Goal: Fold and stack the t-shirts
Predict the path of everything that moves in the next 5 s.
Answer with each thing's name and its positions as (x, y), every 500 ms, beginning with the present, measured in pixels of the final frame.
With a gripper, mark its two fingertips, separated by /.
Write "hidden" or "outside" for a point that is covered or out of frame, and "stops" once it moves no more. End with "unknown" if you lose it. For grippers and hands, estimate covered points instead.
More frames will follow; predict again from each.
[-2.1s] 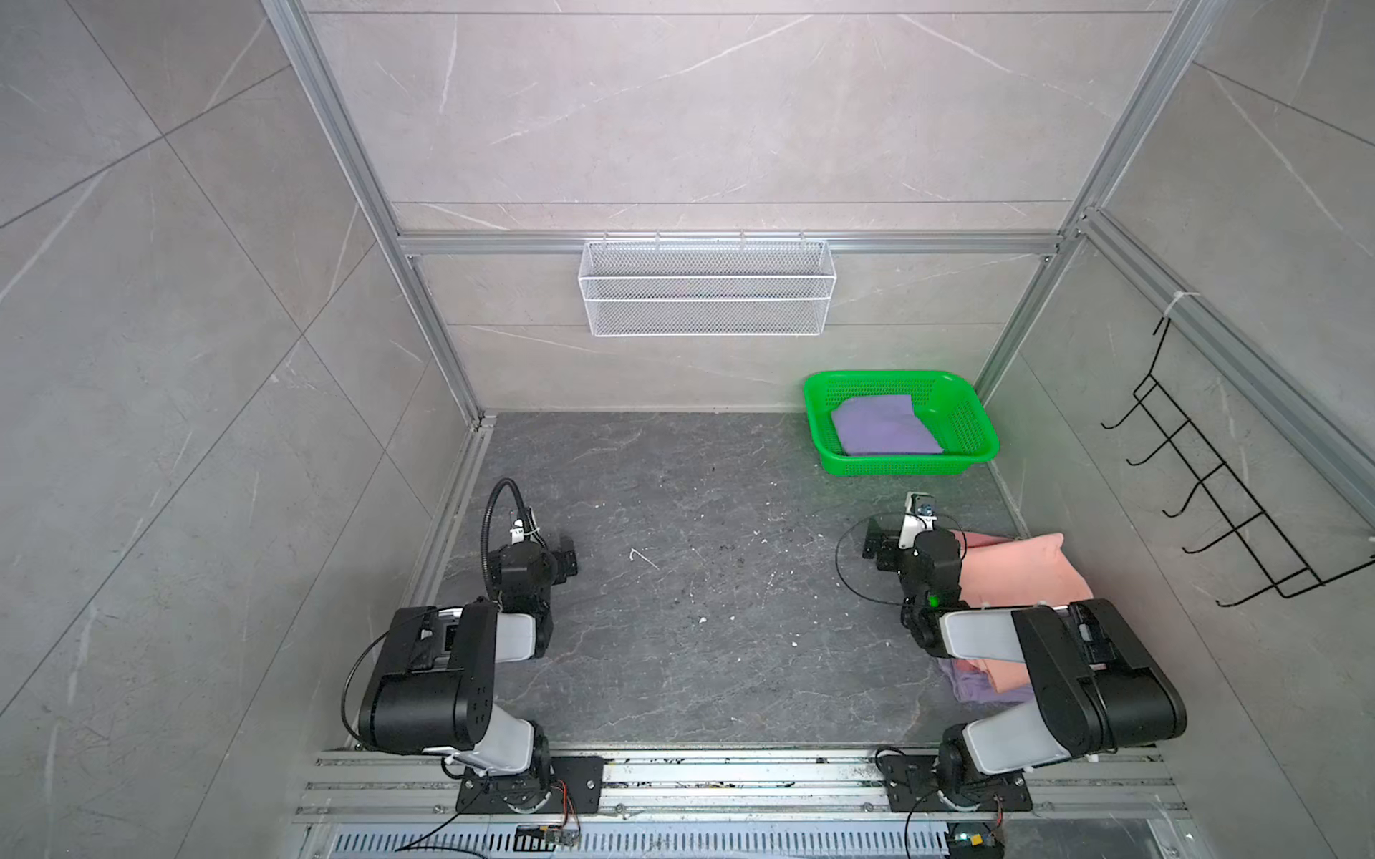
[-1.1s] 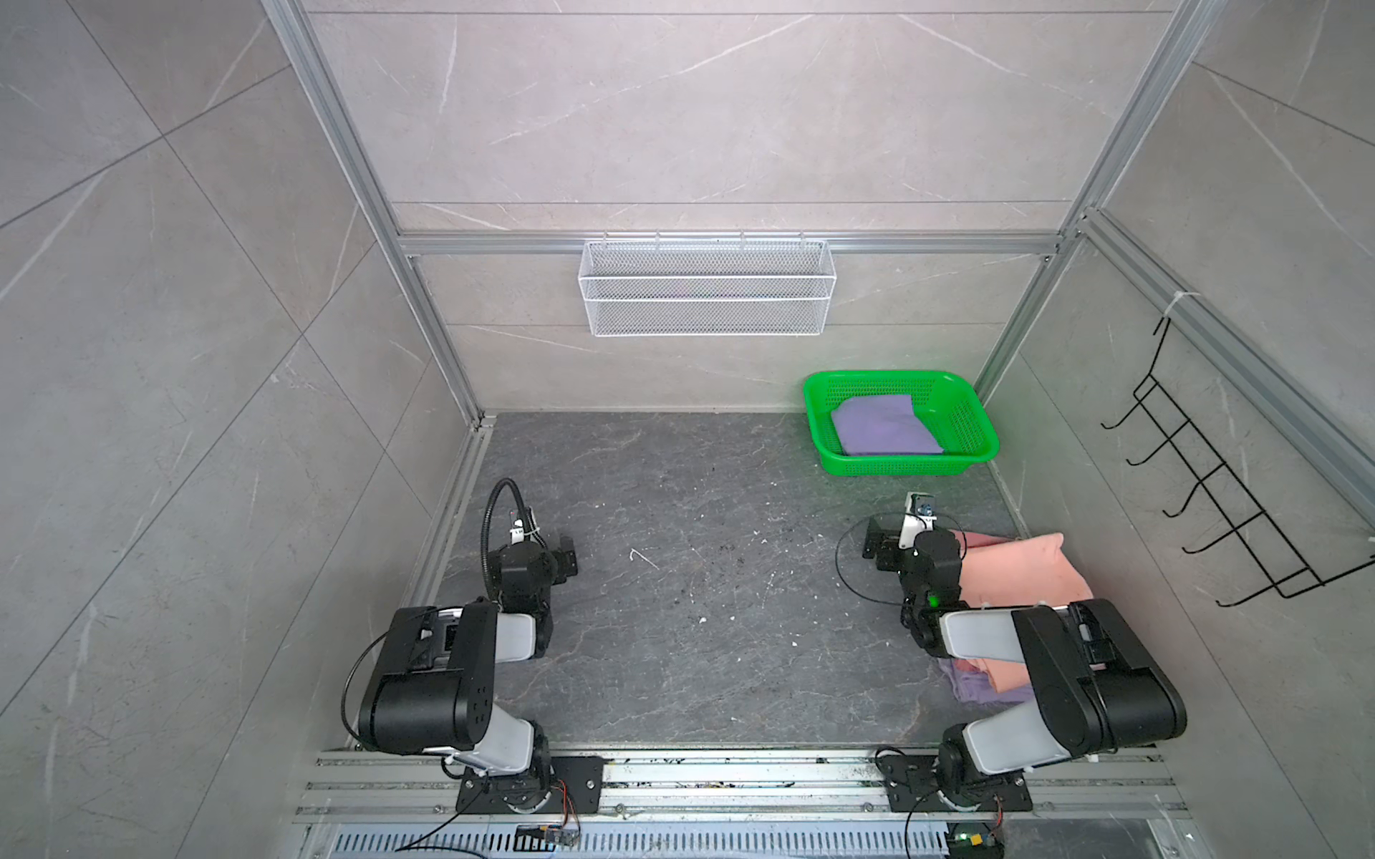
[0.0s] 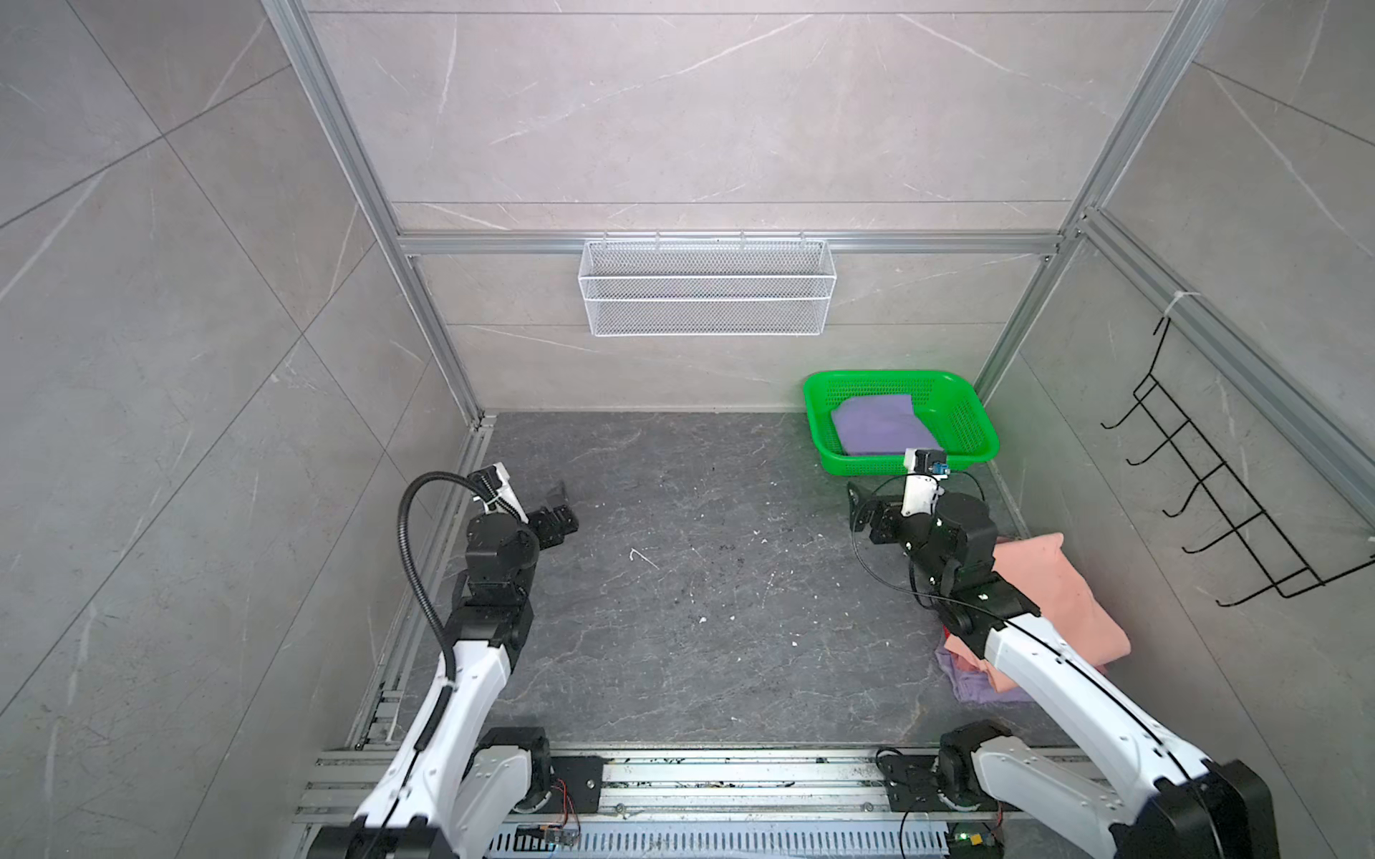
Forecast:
purple printed t-shirt: (883, 427) (883, 427) (883, 427) (883, 427) (883, 427) (883, 427) (881, 427) (881, 427) (872, 417) (843, 399) (771, 446)
robot's left gripper: (509, 501)/(561, 484) (667, 580)/(705, 569) (669, 591)/(706, 576) (699, 512)/(751, 522) (773, 488)/(814, 504) (782, 495)/(821, 510) (780, 494)/(819, 509) (773, 498)/(812, 513) (765, 500)/(805, 515) (745, 496)/(786, 512) (657, 504)/(704, 514)
robot's right gripper: (848, 485)/(901, 483) (752, 612)/(793, 607) (723, 621)/(770, 625) (781, 469)/(835, 481) (836, 391)/(884, 405) (821, 398)/(865, 405) (834, 432)/(876, 440) (846, 439)/(872, 446) (856, 438)/(858, 439) (883, 329)/(886, 329) (768, 423)/(770, 424)

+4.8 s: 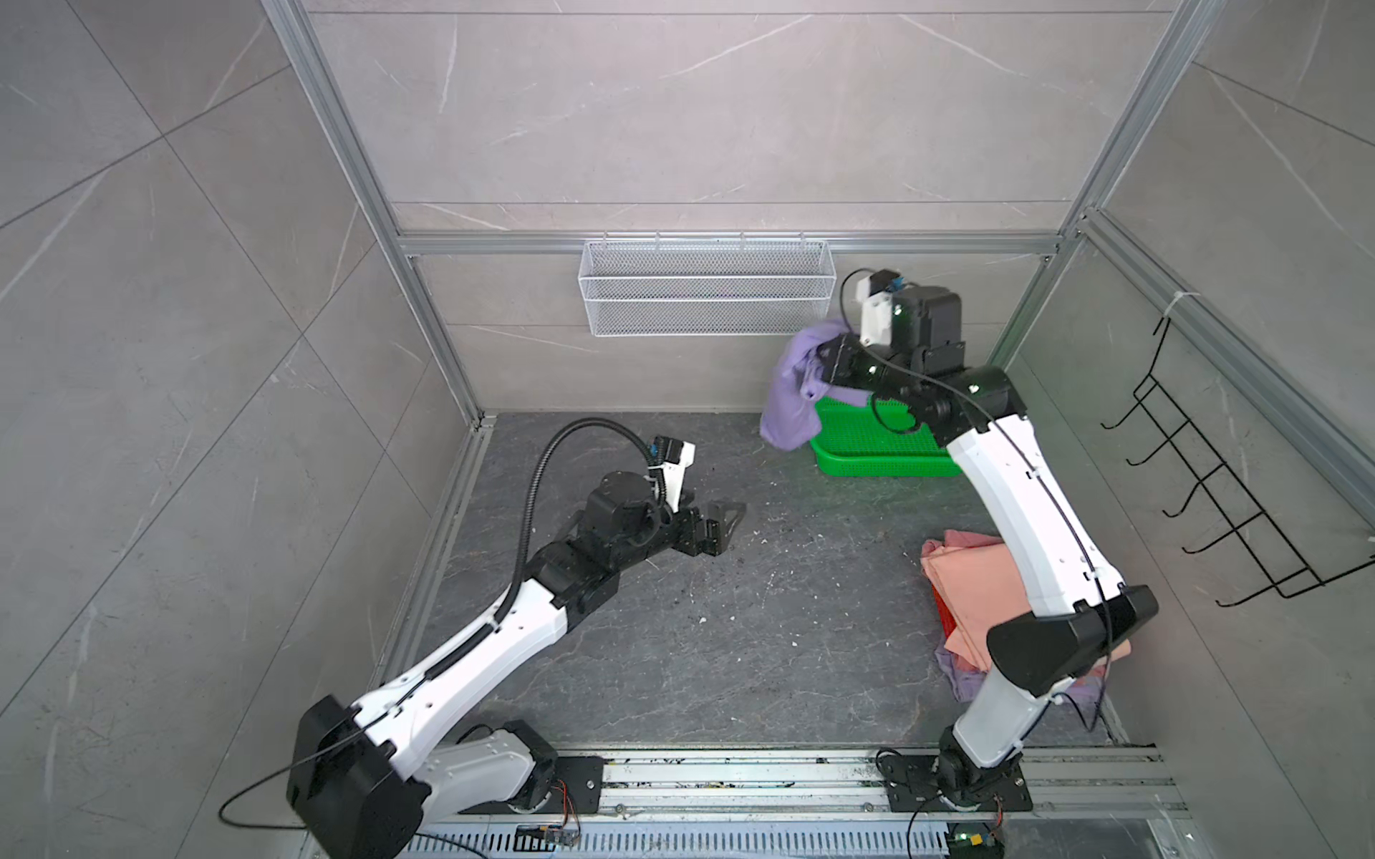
purple printed t-shirt: (804, 384) (722, 539) (719, 544) (718, 545) (720, 545) (697, 534) (690, 552) (668, 588) (673, 582) stops
robot's left gripper: (695, 490)/(742, 503) (632, 534)/(683, 538) (631, 610)/(675, 605) (646, 599)/(682, 590) (663, 577)/(674, 573) (622, 518)/(623, 518) (574, 518)/(575, 518) (600, 533)/(601, 532) (576, 529)/(609, 513) (583, 605)/(610, 590) (601, 646)/(622, 632)
robot's right gripper: (819, 351)/(822, 352) (751, 480)/(773, 484) (750, 546)/(780, 545) (721, 568)/(754, 561) (729, 576)/(750, 571) (763, 517)/(765, 517) (819, 521)/(822, 521) (786, 558)/(788, 557) (759, 526)/(792, 521) (753, 583)/(789, 581) (698, 599)/(732, 602)

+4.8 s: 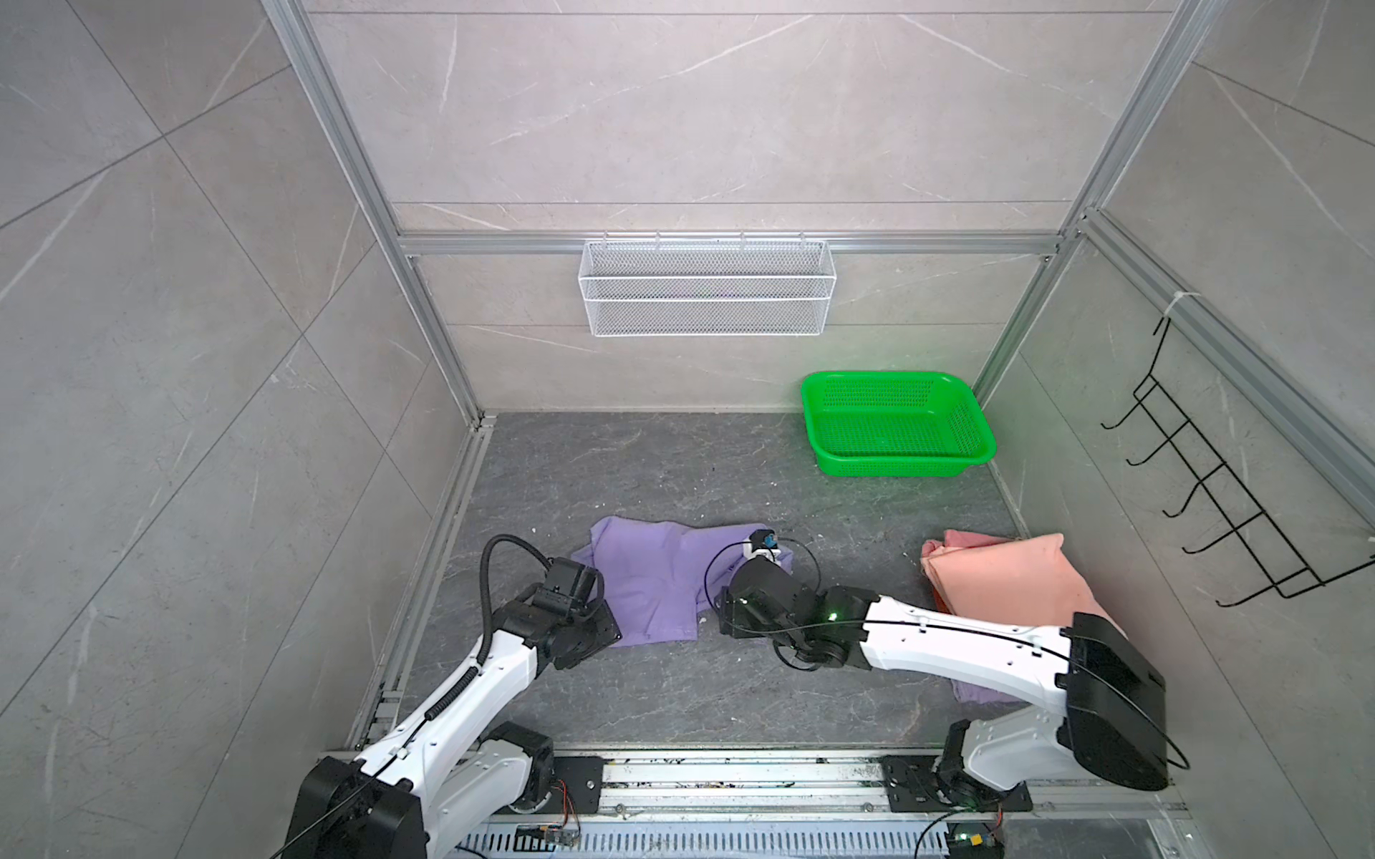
robot's left gripper: (596, 638)/(620, 623) (604, 656)/(623, 643) (617, 636)/(623, 631) (622, 623)/(622, 623) (618, 603)/(618, 603) (620, 603)/(620, 603) (618, 613)/(618, 613) (616, 614)/(616, 614) (602, 647)/(618, 638) (603, 664)/(620, 654) (617, 657)/(624, 652)
robot's right gripper: (715, 601)/(751, 600) (688, 600)/(721, 606) (693, 592)/(728, 601) (741, 574)/(776, 587) (761, 558)/(794, 568) (714, 601)/(745, 611) (712, 585)/(736, 597) (736, 591)/(739, 593) stops

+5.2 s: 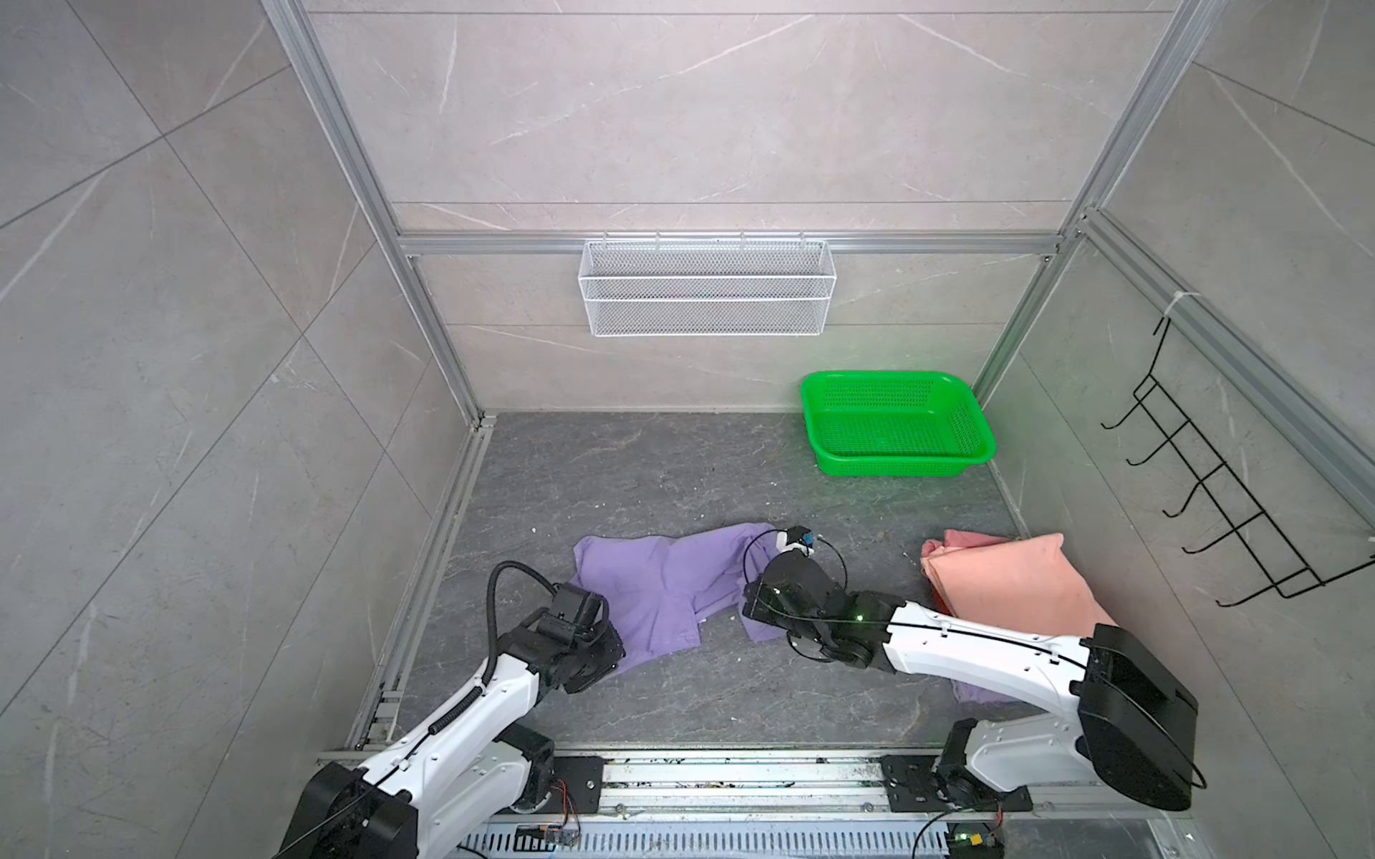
purple printed t-shirt: (666, 595) (666, 573) (661, 535) (648, 518) (633, 515) (648, 570) (660, 570) (662, 567) (662, 567) (662, 557) (667, 535)
robot's left gripper: (621, 653)/(622, 652) (614, 588)/(614, 588) (483, 399)/(484, 399) (314, 337)/(315, 337) (254, 400)/(255, 400) (500, 362)/(501, 362) (509, 399)/(548, 395) (520, 490)/(559, 473) (557, 631)/(589, 604) (564, 622)/(595, 596) (551, 563)/(580, 543)
robot's right gripper: (747, 590)/(748, 590) (774, 557)/(775, 557) (864, 425)/(866, 425) (907, 435)/(909, 435) (953, 437)/(955, 436) (833, 435)/(835, 435) (793, 442)/(821, 441) (782, 504)/(814, 507) (773, 582)/(802, 591) (761, 561)/(789, 572) (765, 531)/(792, 541)

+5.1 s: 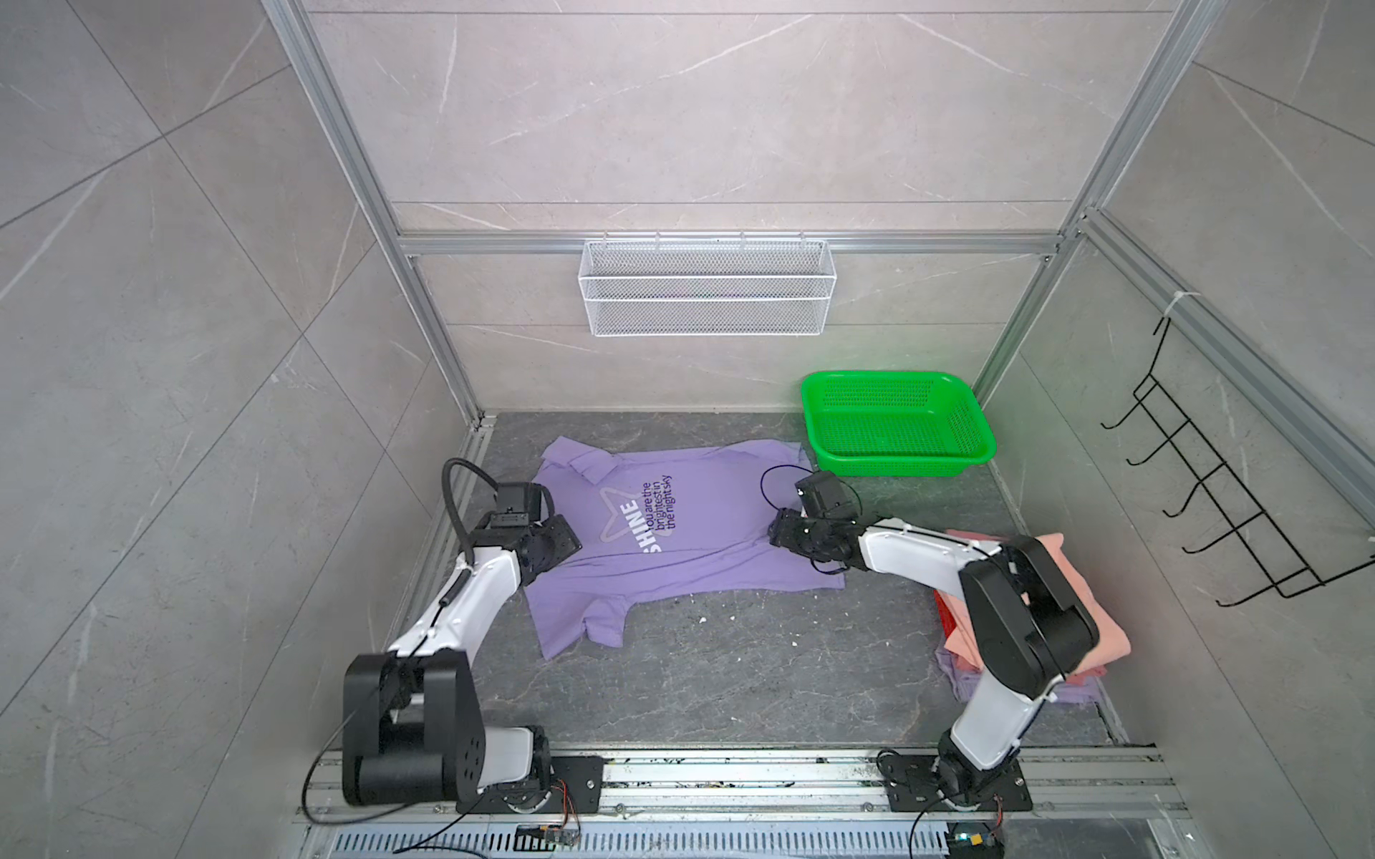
purple printed t-shirt: (668, 530) (667, 530) (664, 532) (662, 535) (664, 540) (664, 543) (664, 541) (669, 525) (648, 502) (629, 474) (634, 438)
robot's left gripper: (541, 558)/(570, 537) (536, 656)/(563, 628) (564, 654)/(576, 637) (558, 616)/(558, 616) (547, 647)/(569, 622) (548, 679)/(570, 653) (560, 647)/(561, 647) (504, 547)/(504, 546) (442, 391)/(443, 391) (460, 280)/(460, 279) (460, 487)/(464, 485)
robot's right gripper: (769, 530)/(797, 540) (807, 571)/(839, 583) (804, 569)/(835, 582) (827, 572)/(829, 572) (838, 570)/(839, 570) (837, 581)/(839, 582) (836, 577)/(838, 578) (844, 512)/(845, 513) (840, 367)/(841, 367) (797, 296)/(798, 296) (826, 463)/(828, 463)

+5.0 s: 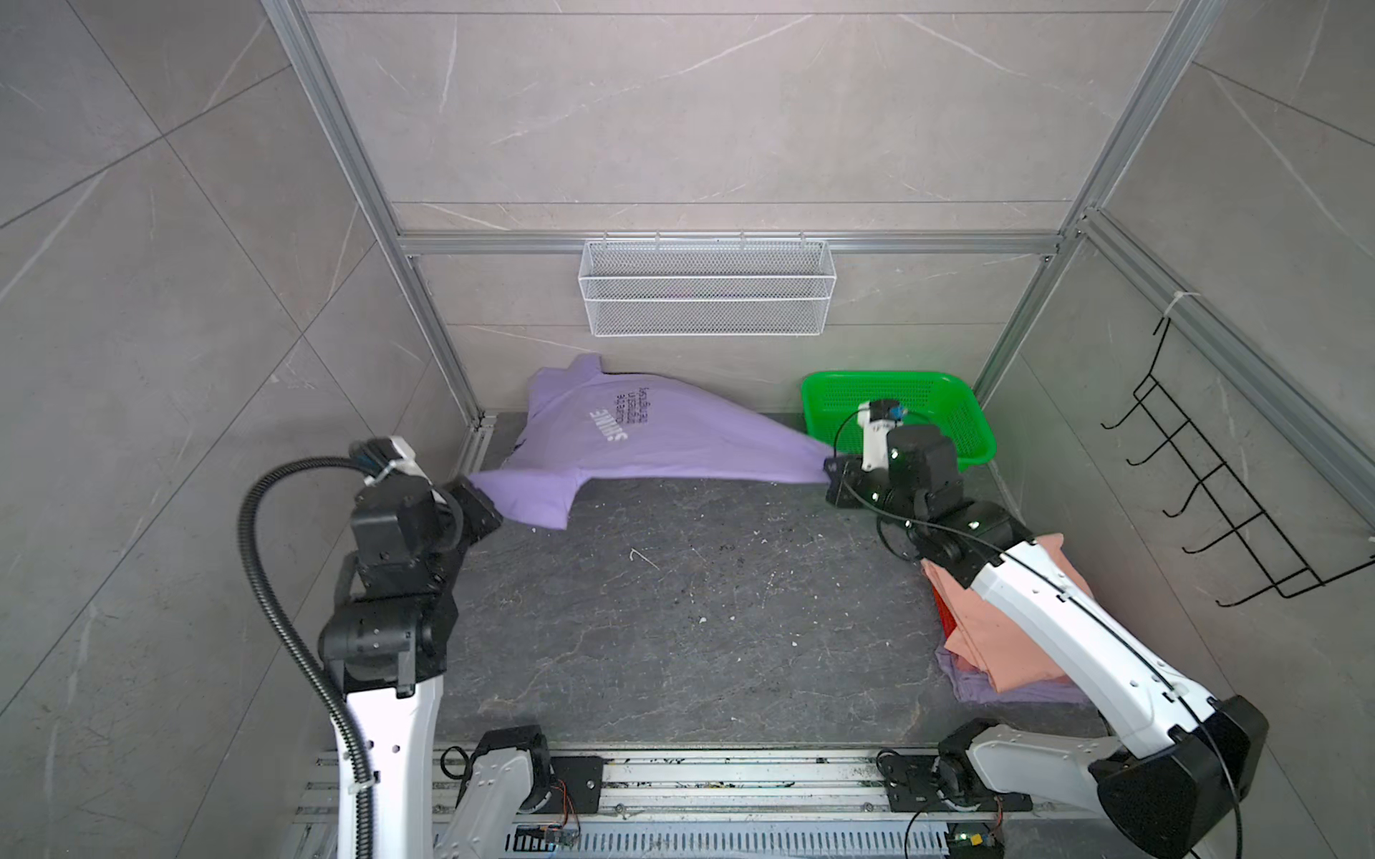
purple printed t-shirt: (634, 438) (676, 520) (679, 522) (679, 522) (673, 537) (665, 555) (657, 574) (655, 578) (655, 578) (653, 580) (651, 603)
robot's left gripper: (460, 487)/(464, 484) (475, 568)/(504, 540) (550, 540)/(578, 510) (593, 530)/(620, 502) (588, 544)/(615, 516) (538, 610)/(565, 573) (527, 585)/(554, 547) (556, 528)/(581, 496) (569, 530)/(593, 501) (562, 539)/(586, 509) (537, 585)/(563, 550)
robot's right gripper: (826, 462)/(828, 462) (823, 506)/(846, 511) (758, 481)/(794, 489) (736, 484)/(774, 495) (746, 518)/(782, 529) (732, 576)/(770, 585) (735, 568)/(780, 573) (768, 500)/(812, 511) (755, 509)/(794, 522) (748, 504)/(785, 519) (760, 531)/(795, 549)

